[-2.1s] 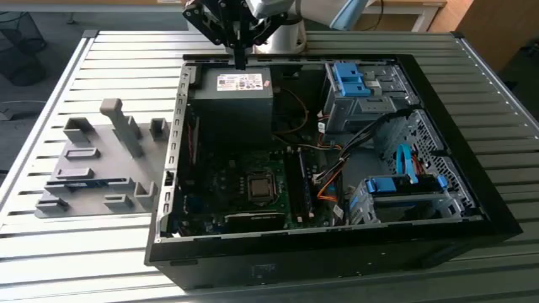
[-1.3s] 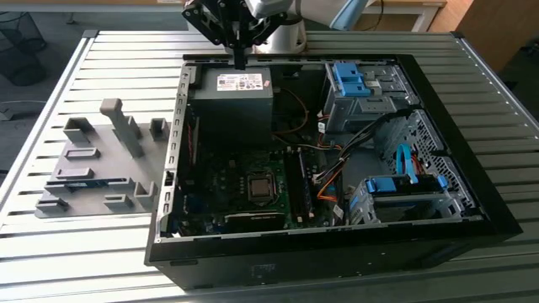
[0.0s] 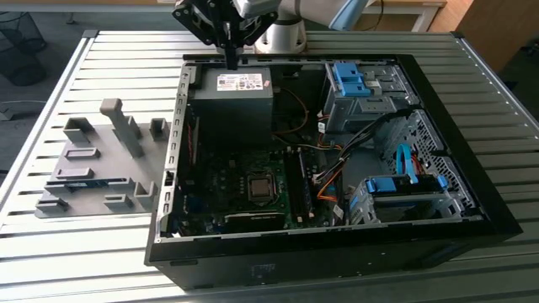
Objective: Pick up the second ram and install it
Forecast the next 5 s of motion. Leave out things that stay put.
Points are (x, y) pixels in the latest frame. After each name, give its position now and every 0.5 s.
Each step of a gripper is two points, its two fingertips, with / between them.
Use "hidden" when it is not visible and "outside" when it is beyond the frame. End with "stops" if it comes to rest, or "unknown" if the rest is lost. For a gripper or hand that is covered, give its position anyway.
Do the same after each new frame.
gripper: (234, 72)/(233, 72) (231, 72)/(231, 72) (229, 72)/(229, 72) (228, 72)/(227, 72) (226, 72)/(226, 72) (225, 72)/(225, 72) (224, 72)/(223, 72) (222, 72)/(222, 72) (221, 73)/(221, 73) stops

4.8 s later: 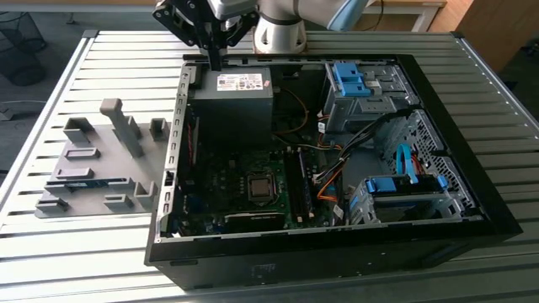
gripper: (219, 73)/(218, 73) (216, 73)/(216, 73) (214, 73)/(213, 73) (211, 73)/(210, 73) (207, 73)/(207, 73) (204, 73)/(204, 73) (201, 73)/(200, 73) (198, 73)/(198, 73) (195, 74)/(195, 74) (193, 74)/(192, 74) (190, 74)/(189, 74)

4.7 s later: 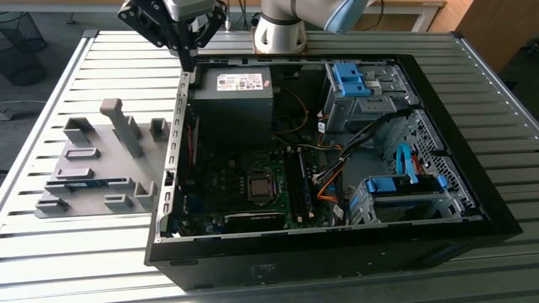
gripper: (192, 74)/(191, 74) (189, 74)/(188, 74) (186, 74)/(186, 74) (184, 74)/(183, 74) (181, 74)/(180, 74) (178, 74)/(178, 74) (178, 74)/(177, 74) (176, 74)/(176, 74) (175, 74)/(174, 74) stops

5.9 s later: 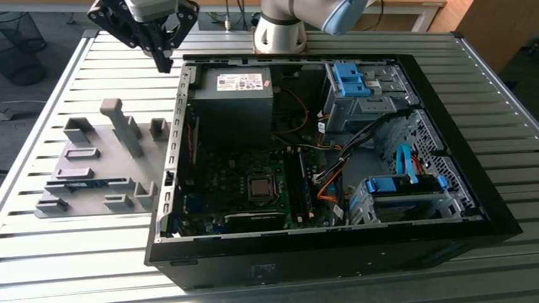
gripper: (168, 74)/(168, 74) (168, 74)/(167, 74) (167, 74)/(166, 74) (164, 74)/(164, 74) (162, 74)/(161, 74) (159, 74)/(158, 74) (156, 75)/(156, 75) (154, 77)/(154, 77) (151, 77)/(150, 77) (147, 77)/(146, 77) (143, 77)/(142, 77)

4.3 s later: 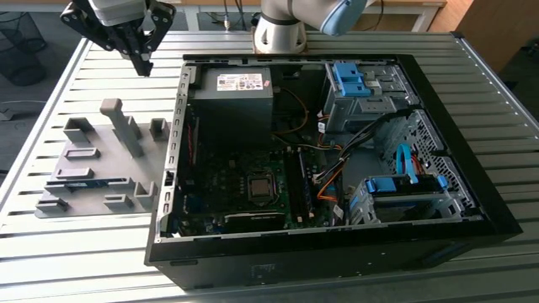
gripper: (148, 77)/(148, 77) (144, 77)/(144, 77) (141, 77)/(140, 77) (137, 78)/(136, 78) (133, 78)/(132, 78) (129, 78)/(128, 78) (124, 78)/(124, 78) (120, 78)/(120, 78) (116, 78)/(115, 78) (112, 78)/(111, 78) (108, 78)/(107, 78)

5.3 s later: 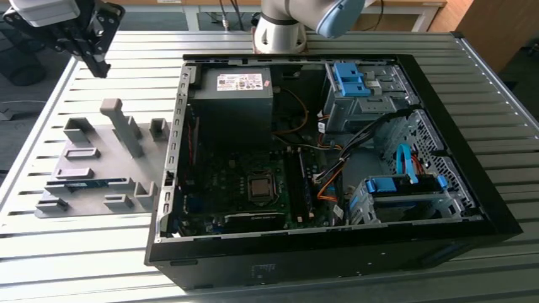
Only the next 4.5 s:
gripper: (105, 78)/(105, 78) (101, 78)/(100, 78) (96, 78)/(96, 78) (92, 79)/(91, 78) (87, 79)/(86, 79) (81, 82)/(81, 82) (75, 84)/(75, 84) (67, 84)/(66, 84) (61, 84)/(61, 84) (61, 84)/(60, 84)

